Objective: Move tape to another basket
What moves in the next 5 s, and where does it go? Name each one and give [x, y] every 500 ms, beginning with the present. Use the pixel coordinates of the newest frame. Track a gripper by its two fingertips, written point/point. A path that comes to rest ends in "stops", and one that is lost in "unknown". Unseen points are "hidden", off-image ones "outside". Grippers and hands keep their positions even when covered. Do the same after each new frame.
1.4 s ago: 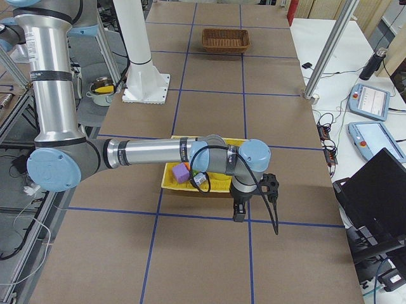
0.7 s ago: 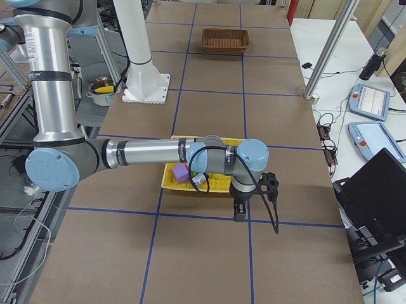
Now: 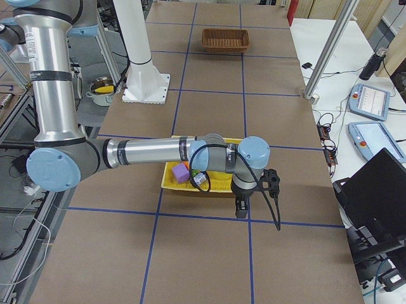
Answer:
yellow tape roll: hidden hidden [221, 168] [221, 168] [221, 168] [221, 168] [221, 168] [221, 168] [221, 168] [222, 167] [232, 143]
robot's right gripper: [237, 191]/[238, 214] [239, 189]/[241, 212] [242, 183]/[246, 205] [244, 164]/[251, 183] [239, 161]/[248, 178] [232, 159]/[241, 175] [227, 161]/[236, 177] [225, 162]/[233, 178] [225, 165]/[233, 179] [227, 171]/[230, 174] [234, 152]/[236, 156]

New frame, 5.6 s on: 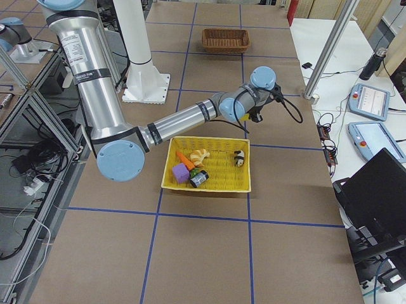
yellow tape roll: [244, 113] [240, 88] [235, 63] [226, 43] [211, 30] [205, 25] [202, 25] [200, 24] [200, 25] [205, 24] [210, 24]
robot's left gripper: outside outside [244, 11]/[249, 7] [232, 20]/[238, 10] [219, 18]/[226, 4] [211, 19]/[218, 4] [205, 23]/[213, 7] [202, 24]/[210, 8] [202, 22]/[209, 9] [197, 20]/[199, 16] [198, 18]/[200, 15]
robot's right gripper: [247, 116]/[249, 120] [251, 92]/[252, 96] [240, 68]/[240, 73] [228, 53]/[228, 58] [211, 38]/[211, 42] [202, 32]/[202, 36] [201, 32]/[200, 36] [199, 32]/[199, 36] [199, 32]/[199, 37] [204, 25]/[201, 40] [205, 29]/[202, 46]

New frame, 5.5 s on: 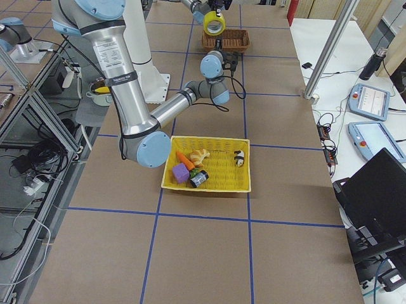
yellow tape roll: [214, 23] [227, 22] [236, 22] [234, 24] [233, 27] [230, 36] [230, 38] [230, 40] stops
robot's left gripper: [215, 21]/[216, 17] [231, 24]/[232, 22] [238, 26]/[238, 25] [237, 29]/[238, 29] [233, 33]/[233, 34] [229, 42]/[229, 43] [232, 37]/[231, 44] [238, 19]/[235, 26] outside/[238, 3] outside outside
robot's right gripper: [218, 41]/[215, 59] [245, 64]/[245, 83] [265, 92]/[268, 110] [267, 124]/[275, 139] [257, 148]/[266, 162] [249, 155]/[257, 170] [246, 158]/[254, 175] [242, 168]/[248, 186] [236, 181]/[243, 202] [235, 188]/[240, 209] [230, 190]/[234, 212]

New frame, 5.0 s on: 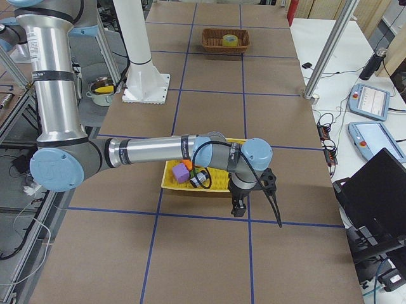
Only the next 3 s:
robot's right gripper: [230, 190]/[234, 212] [231, 189]/[234, 212] [231, 189]/[235, 212] [230, 192]/[233, 215] [229, 194]/[231, 217] [228, 194]/[231, 218] [228, 198]/[231, 221]

